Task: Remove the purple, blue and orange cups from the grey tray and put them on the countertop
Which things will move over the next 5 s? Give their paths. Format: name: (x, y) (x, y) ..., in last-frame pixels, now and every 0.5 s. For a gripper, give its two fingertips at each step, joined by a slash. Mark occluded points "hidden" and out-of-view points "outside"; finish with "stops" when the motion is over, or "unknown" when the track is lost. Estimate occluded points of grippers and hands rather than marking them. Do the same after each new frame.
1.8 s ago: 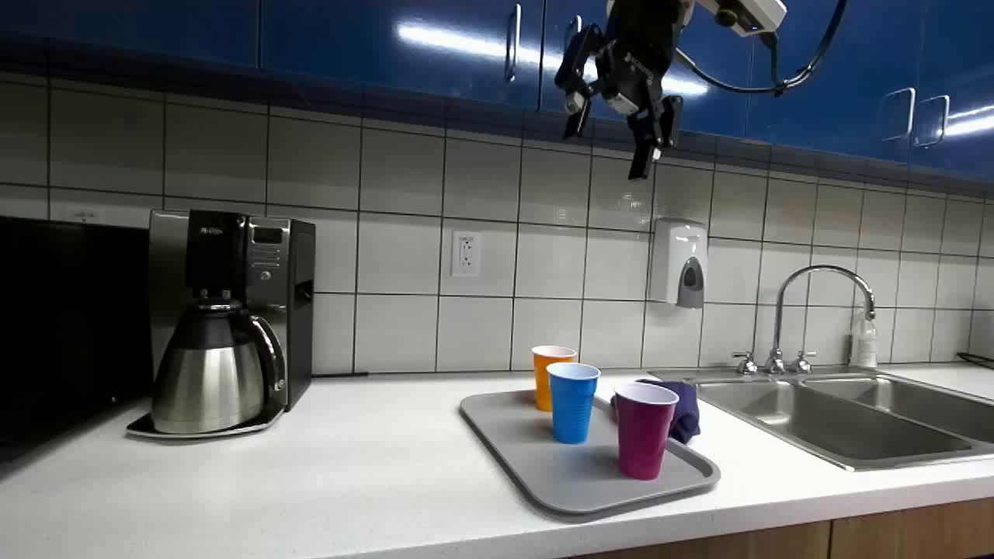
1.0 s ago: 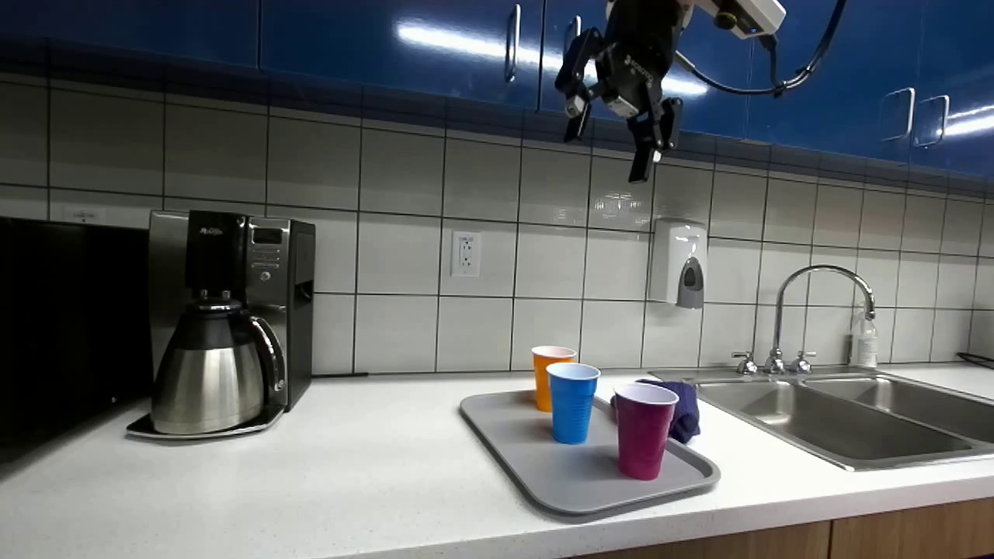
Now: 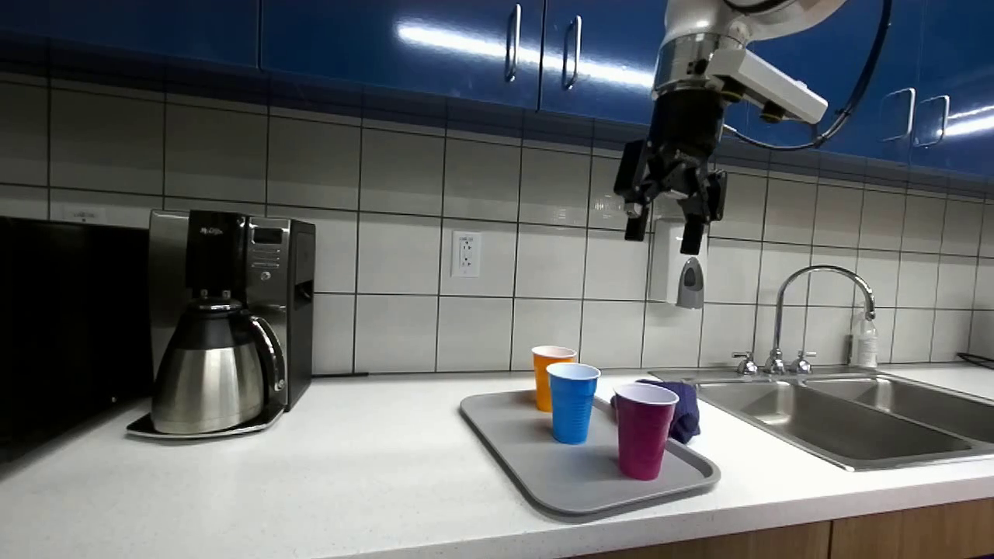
purple plastic cup: (645, 430) (645, 430) (645, 430) (645, 430) (645, 430) (645, 430) (645, 430) (646, 430) (647, 426) (652, 417) (676, 402)
gripper: (685, 253)/(637, 242) (704, 276)/(657, 269) (712, 310)/(667, 306) (706, 343)/(662, 342) (703, 372)/(659, 374) (699, 387)/(657, 391) (694, 400)/(657, 406) (679, 410)/(665, 412) (669, 406)/(667, 406) (663, 395)/(661, 395) (676, 372)/(674, 372)

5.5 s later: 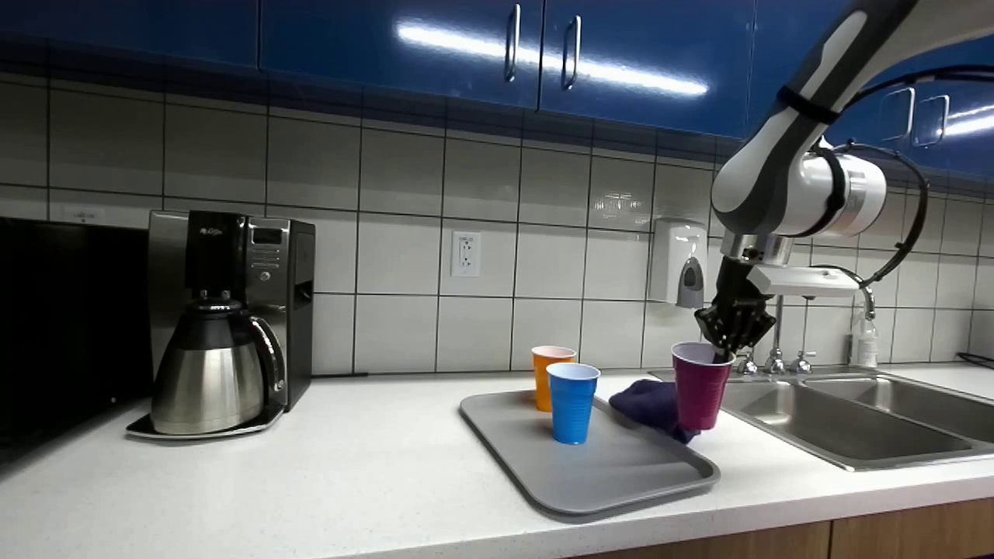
purple plastic cup: (700, 385) (734, 395) (764, 406) (776, 421) (784, 430) (792, 438) stops
gripper: (722, 367)/(720, 367) (763, 376)/(760, 377) (790, 389)/(787, 389) (803, 405)/(800, 404) (812, 417)/(801, 416) (831, 416)/(787, 414) (835, 403)/(779, 400) (821, 371)/(767, 369) (782, 341)/(733, 341) (743, 331)/(696, 334) (723, 332)/(677, 336)

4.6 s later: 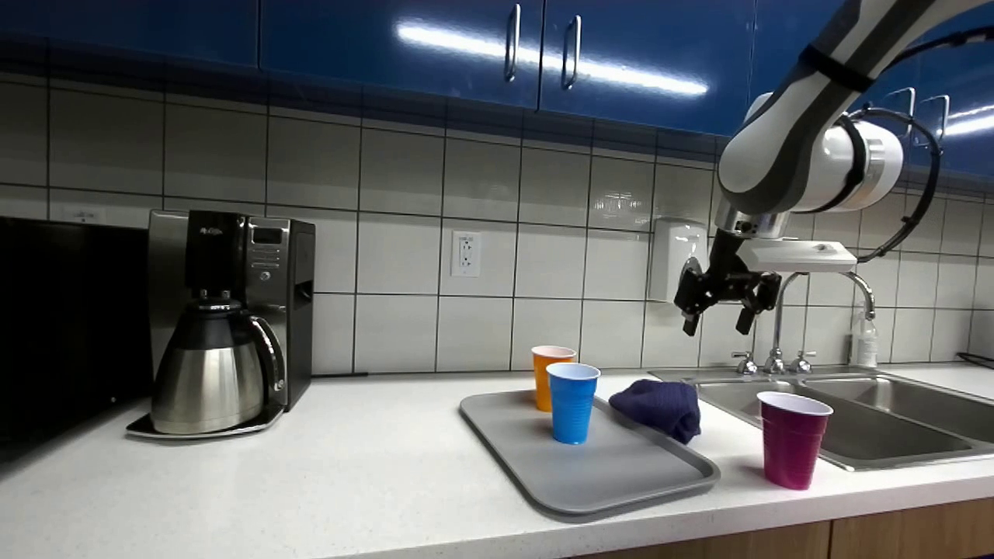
blue plastic cup: (572, 402) (572, 402) (572, 402) (572, 402) (572, 402) (572, 402) (572, 402) (572, 402) (577, 399) (579, 392) (586, 377)
gripper: (738, 330)/(691, 334) (718, 334)/(673, 338) (686, 342)/(642, 343) (648, 350)/(607, 347) (632, 359)/(593, 355) (616, 369)/(579, 366) (610, 382)/(577, 381) (598, 389)/(585, 389) (592, 386)/(591, 386) (594, 382)/(593, 382) (598, 363)/(597, 363)

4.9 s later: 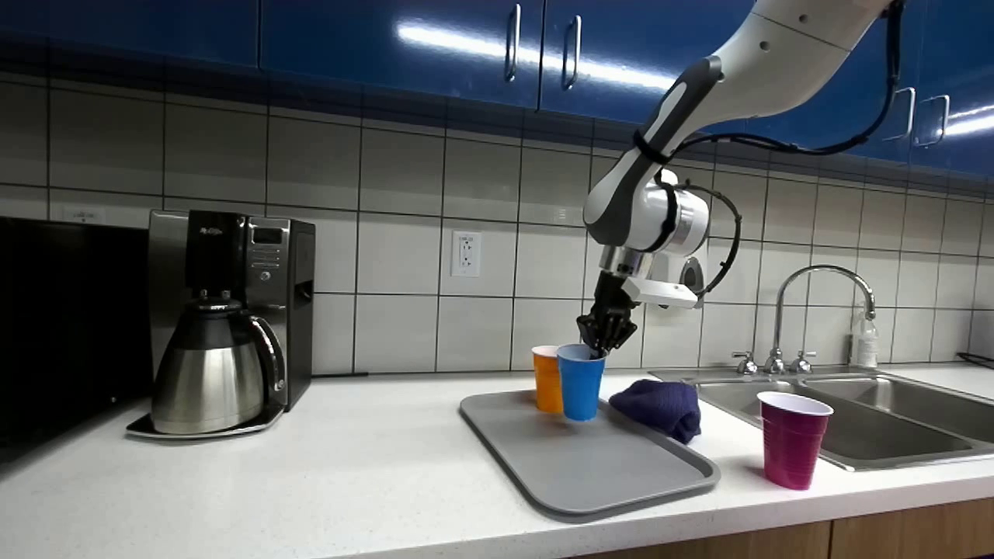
blue plastic cup: (581, 380) (601, 367) (623, 357) (640, 347) (650, 338) (671, 340) (692, 349) (710, 361) (724, 375) (733, 387) (736, 392)
gripper: (595, 368)/(595, 368) (615, 354)/(614, 354) (643, 347)/(642, 347) (654, 334)/(653, 334) (665, 326)/(664, 326) (686, 330)/(685, 330) (708, 338)/(707, 338) (728, 350)/(727, 350) (741, 363)/(740, 363) (751, 376)/(750, 376) (762, 383)/(749, 383)

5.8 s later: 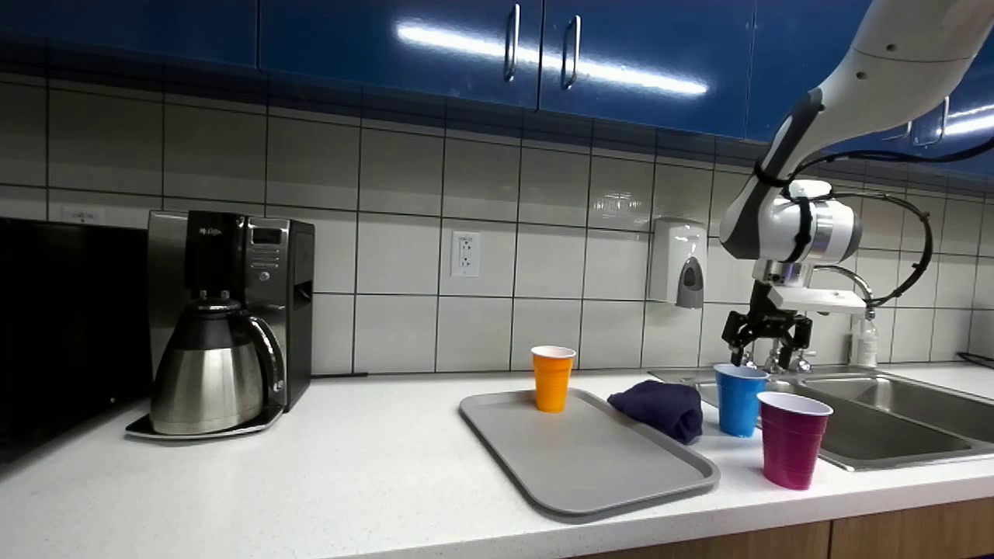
gripper: (781, 366)/(739, 366) (774, 346)/(733, 345) (742, 333)/(704, 333) (703, 329)/(667, 329) (671, 325)/(636, 326) (642, 320)/(608, 321) (617, 327)/(584, 329) (601, 340)/(569, 342) (591, 348)/(558, 350) (586, 358)/(553, 359) (584, 363)/(551, 364)

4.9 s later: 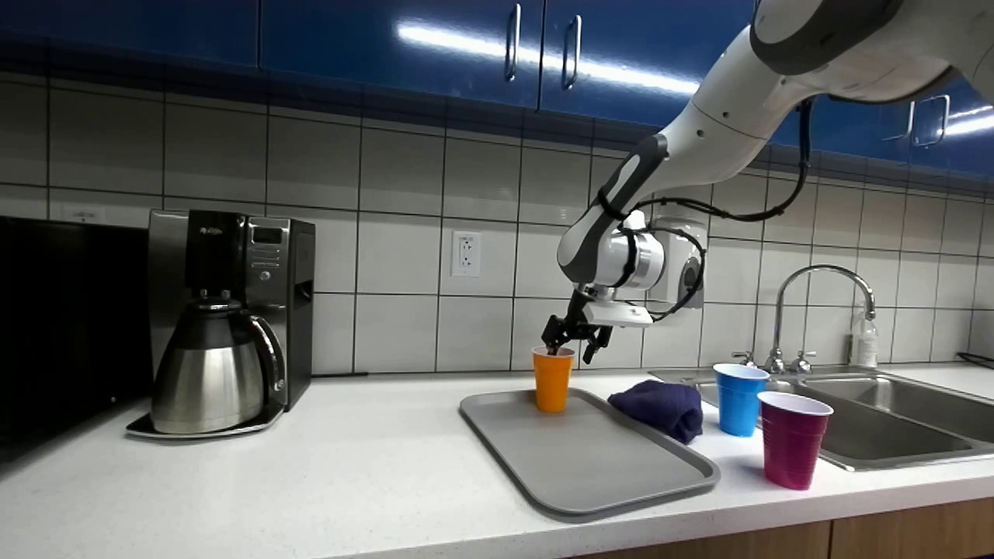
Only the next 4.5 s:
orange plastic cup: (553, 377) (553, 377) (552, 375) (554, 370) (569, 359) (584, 348) (600, 343) (618, 352) (636, 362) (644, 373)
gripper: (584, 361)/(552, 363) (575, 367)/(556, 368) (566, 366)/(565, 366) (567, 361)/(566, 361) (573, 343)/(572, 343) (591, 333)/(590, 333) (616, 333)/(615, 333) (635, 339)/(634, 339) (651, 352)/(650, 352) (658, 363)/(657, 363)

